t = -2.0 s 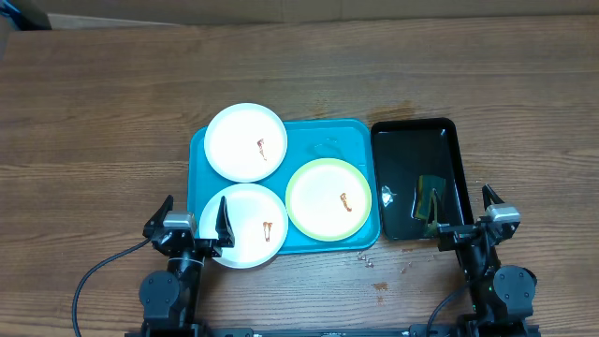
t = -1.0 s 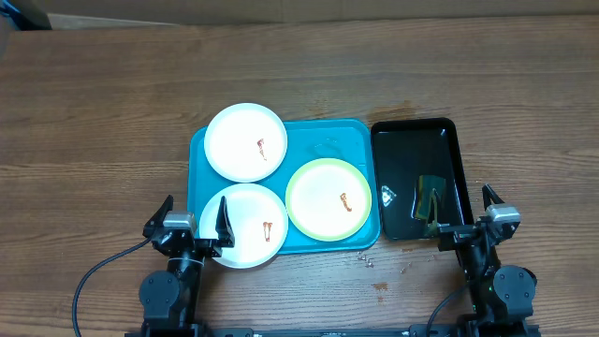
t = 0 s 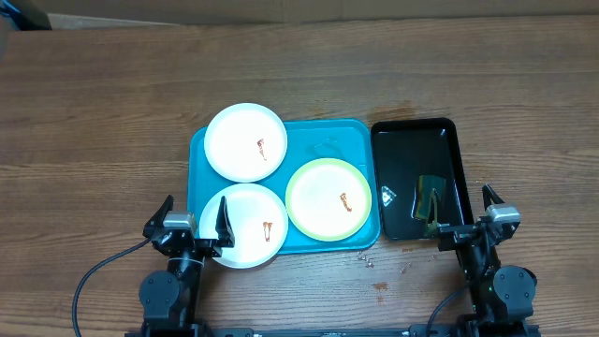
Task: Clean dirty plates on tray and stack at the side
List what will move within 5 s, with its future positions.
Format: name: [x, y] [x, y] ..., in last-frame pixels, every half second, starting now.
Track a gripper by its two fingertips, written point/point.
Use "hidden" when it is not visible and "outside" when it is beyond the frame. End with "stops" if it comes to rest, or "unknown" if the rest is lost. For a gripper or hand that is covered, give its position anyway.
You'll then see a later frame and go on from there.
robot's left gripper: [173, 197]/[221, 198] [190, 191]/[237, 200] [221, 172]/[262, 169] [255, 166]/[298, 161] [280, 177]/[302, 178] [260, 179]/[295, 177] [260, 174]/[286, 173] [275, 182]/[292, 182] [287, 187]/[301, 188] [286, 191]/[298, 192] [287, 178]/[287, 178]
robot's right gripper: [434, 191]/[483, 187] [425, 197]/[467, 193] [426, 173]/[474, 179] [413, 170]/[451, 179] [411, 192]/[447, 201] [406, 200]/[442, 210] [408, 201]/[446, 211] [415, 196]/[454, 208] [412, 197]/[448, 209] [424, 211]/[434, 215] [418, 208]/[422, 209]

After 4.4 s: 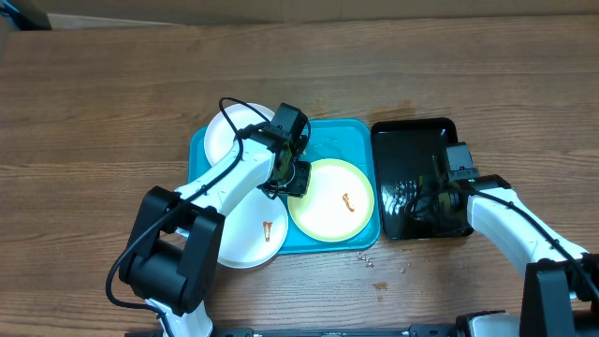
yellow-green plate: [330, 200] [328, 194] [326, 187] [325, 184] stops
robot's left gripper: [288, 188]/[301, 190] [289, 179]/[289, 179] [278, 176]/[291, 178] [280, 178]/[293, 179] [282, 179]/[295, 180] [281, 179]/[296, 180] [283, 179]/[294, 180] [285, 178]/[293, 179] [289, 178]/[290, 178] stops
robot's right gripper: [419, 209]/[440, 216] [422, 209]/[424, 210] [408, 189]/[434, 198] [417, 178]/[438, 185] [405, 177]/[436, 184] [420, 187]/[426, 188] [416, 205]/[442, 211] [412, 198]/[439, 205] [430, 202]/[430, 202] [435, 189]/[435, 189] [438, 190]/[438, 190]

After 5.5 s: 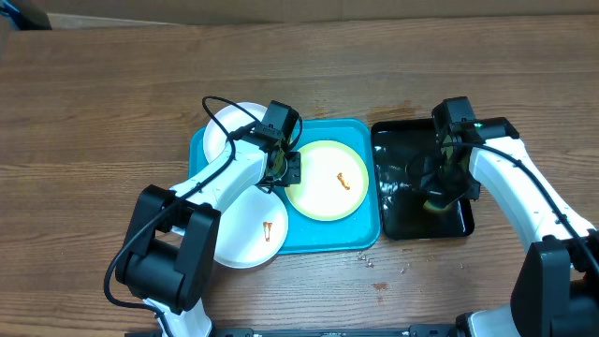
green and yellow sponge: [438, 195] [424, 189] [377, 183] [347, 183] [349, 183] [348, 183] [349, 185] [348, 185] [343, 183] [334, 181] [331, 157]
robot's right gripper: [440, 194]/[440, 194] [438, 193]/[439, 194] [365, 169]/[366, 169] [355, 181]/[355, 181] [345, 180]/[367, 176] [355, 176]/[356, 176] [353, 180]/[359, 180] [355, 181]/[355, 181] [345, 181]/[345, 181] [332, 185]/[332, 185] [328, 158]/[328, 158]

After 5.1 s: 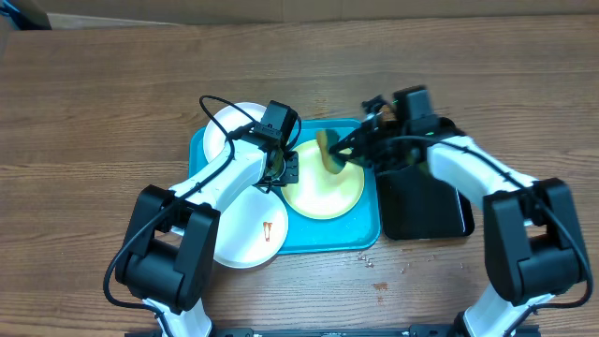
yellow-green plate: [323, 179] [323, 179] [323, 179] [322, 175] [315, 154] [329, 128] [355, 99] [385, 96] [412, 88] [406, 81] [374, 112]
green and yellow sponge: [330, 152] [382, 160] [424, 185] stops
robot's left gripper: [281, 177]/[281, 177] [281, 177]/[281, 177] [281, 177]/[281, 177] [281, 177]/[281, 177] [273, 159]/[273, 159] [272, 140]/[272, 140] [302, 96]/[302, 96] [347, 78]/[347, 78] [395, 73]/[395, 74] [396, 60]/[396, 60] [354, 84]/[354, 84]
robot's right gripper: [334, 151]/[334, 151] [392, 163]/[392, 163] [424, 183]/[432, 186] [420, 182]/[442, 189] [411, 179]/[451, 192] stops

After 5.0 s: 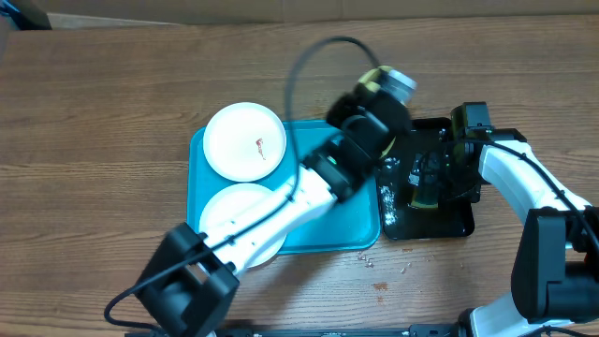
yellow-green plate: [374, 112] [328, 110] [328, 107] [328, 107] [328, 107] [328, 107] [328, 107] [329, 107] [332, 111] [267, 85] [183, 101]
pinkish-white plate: [244, 142] [223, 147] stops
robot's left gripper: [354, 84]/[354, 84] [236, 71]/[236, 71] [211, 87]/[227, 80] [270, 71]/[295, 66] [282, 98]/[300, 95] [284, 98]/[309, 98] [284, 98]/[307, 98] [287, 109]/[305, 109] [295, 110]/[295, 110] [235, 84]/[235, 84] [94, 121]/[94, 121]

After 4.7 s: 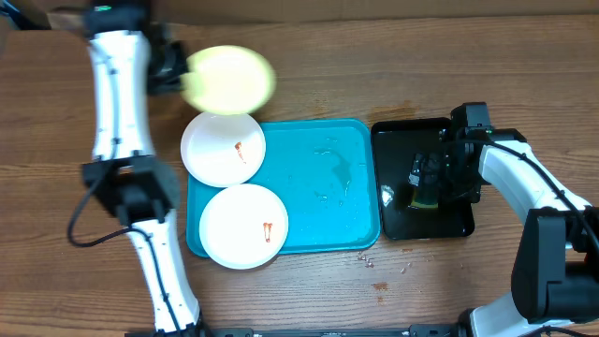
yellow-green plate: [228, 81] [160, 111] [118, 135] [128, 144] [130, 148] hidden hidden [130, 148] stops
white plate: [243, 226] [243, 226] [243, 226] [243, 226] [243, 226] [243, 226] [243, 226] [243, 226] [271, 211] [298, 194] [302, 192]
robot's left gripper: [182, 89]/[182, 89] [72, 132]/[73, 132] [86, 157]/[86, 156] [92, 167]/[96, 164] [106, 164]/[130, 142] [164, 126]/[197, 113] [165, 190]/[201, 177] [195, 248]/[217, 238] [232, 242]/[252, 236] [267, 226]/[291, 223] [251, 209]/[279, 203]

